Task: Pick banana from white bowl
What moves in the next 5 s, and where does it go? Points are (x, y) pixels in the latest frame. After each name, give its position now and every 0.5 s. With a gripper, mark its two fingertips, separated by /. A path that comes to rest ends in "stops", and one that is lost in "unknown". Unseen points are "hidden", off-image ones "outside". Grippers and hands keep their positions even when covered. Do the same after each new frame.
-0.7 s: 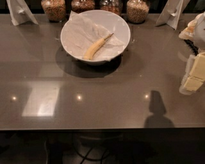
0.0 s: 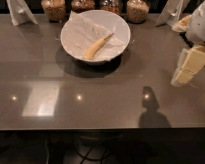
robot gripper: (173, 29)/(176, 84) (150, 18)/(155, 71) (126, 8)/(135, 58) (110, 1)/(121, 49) (104, 1)/(118, 50) (96, 2)/(113, 48) (93, 8)/(111, 47) (94, 17)/(108, 46) (95, 26)/(106, 45) (98, 30)/(106, 45) (98, 33)/(105, 47)

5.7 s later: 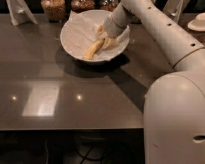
yellow banana: (95, 47) (95, 48) (95, 48) (95, 48) (95, 48) (97, 46) (102, 45) (109, 43) (112, 40) (114, 36) (116, 32)
robot gripper: (97, 36)/(103, 49) (97, 38)/(103, 49) (97, 39)/(102, 49) (98, 40)/(102, 49) (100, 38)/(104, 47) (103, 35)/(108, 44) (109, 31)/(113, 41) (116, 28)/(120, 39) (120, 24)/(123, 36) (123, 21)/(126, 34) (127, 18)/(128, 31)

